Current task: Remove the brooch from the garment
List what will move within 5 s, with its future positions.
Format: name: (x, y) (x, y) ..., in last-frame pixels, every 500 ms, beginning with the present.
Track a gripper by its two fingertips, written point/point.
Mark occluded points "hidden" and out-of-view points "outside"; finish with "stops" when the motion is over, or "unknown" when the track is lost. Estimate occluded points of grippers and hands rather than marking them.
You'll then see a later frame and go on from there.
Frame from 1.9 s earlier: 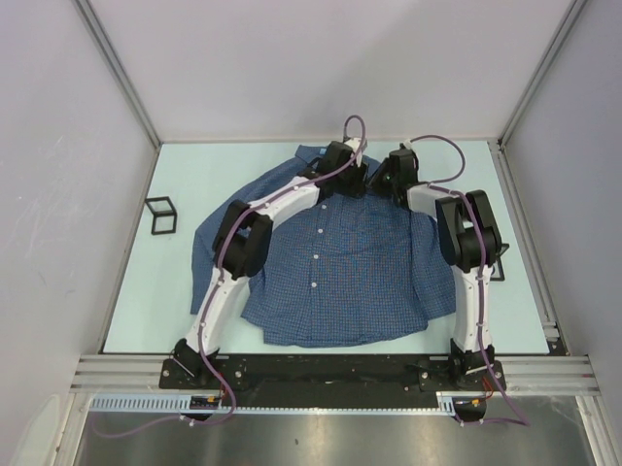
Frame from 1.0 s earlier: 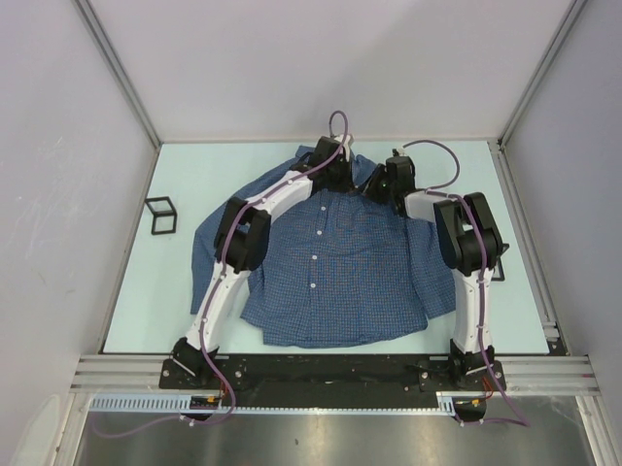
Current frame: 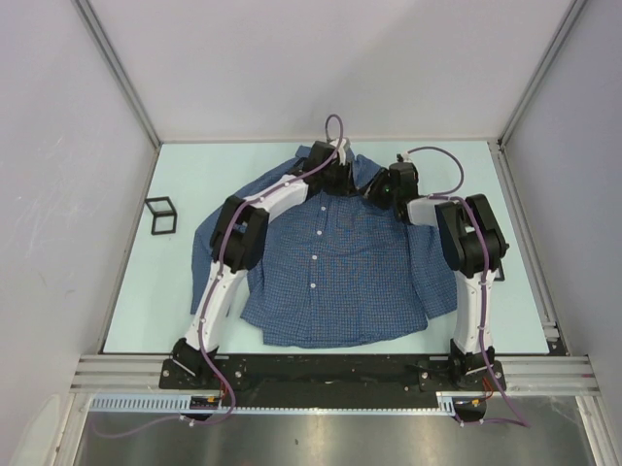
robot's left gripper: (347, 191)/(355, 191) (340, 182)/(349, 182) (343, 172)/(352, 172) (344, 180)/(352, 180) (345, 181)/(353, 181) (345, 179)/(356, 178) (343, 186)/(356, 186) stops

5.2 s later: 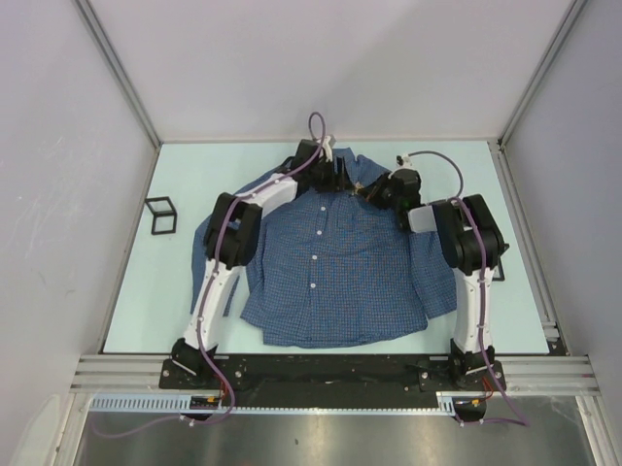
gold brooch: (358, 187) (354, 183) hidden hidden (356, 206) (331, 253) (321, 255) (321, 253) (321, 248) (318, 245) (317, 258)
robot's left gripper: (336, 189)/(352, 187) (328, 182)/(341, 175) (326, 180)/(339, 173) (321, 174)/(336, 169) (298, 185)/(311, 186) (304, 250)/(309, 252) (315, 257)/(317, 258) (318, 256)/(318, 256) (316, 248)/(316, 248) (315, 244)/(315, 244) (313, 261)/(313, 261)
robot's right gripper: (359, 192)/(359, 192) (354, 182)/(354, 182) (369, 191)/(369, 191) (378, 178)/(378, 178) (354, 217)/(354, 217) (337, 256)/(337, 256) (327, 255)/(327, 255) (326, 255)/(326, 255) (325, 266)/(332, 260) (308, 265)/(313, 262) (303, 240)/(308, 240)

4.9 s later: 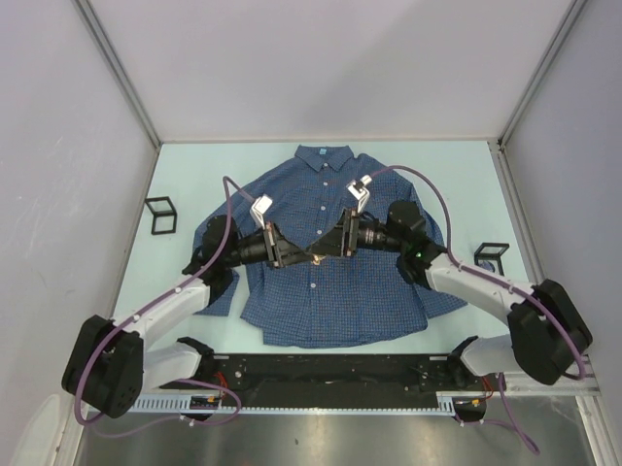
robot's right gripper: (305, 249)/(310, 248) (327, 236)/(335, 232) (317, 259)/(323, 255) (310, 257)/(314, 254) (312, 260)/(315, 258) (312, 256)/(314, 255) (313, 255)/(314, 254) (318, 260)/(318, 259) (316, 257)/(316, 257) (314, 247)/(316, 246) (324, 253)/(335, 244)

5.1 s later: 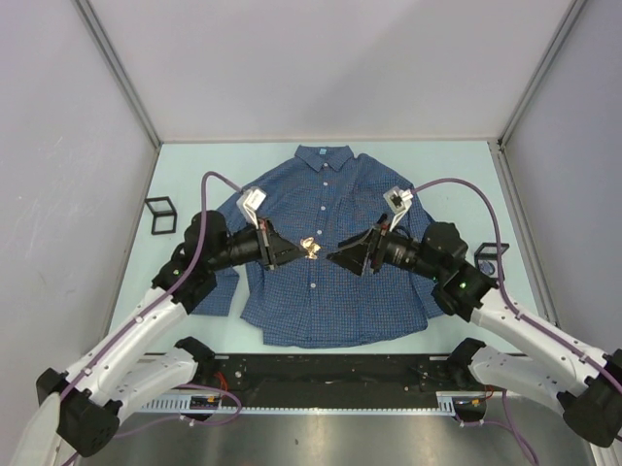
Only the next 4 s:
robot's left gripper: (306, 250)/(306, 250) (212, 226)/(212, 226) (170, 227)/(170, 227) (153, 221)/(153, 221) (156, 218)/(156, 218) (159, 224)/(159, 224) (156, 224)/(160, 225) (154, 217)/(178, 214) (230, 178)/(253, 177)
robot's right gripper: (327, 254)/(338, 244) (336, 265)/(352, 257) (344, 261)/(360, 251) (349, 264)/(367, 254) (350, 262)/(368, 252) (351, 262)/(369, 252) (351, 264)/(369, 254) (357, 258)/(376, 250) (385, 259)/(411, 255)

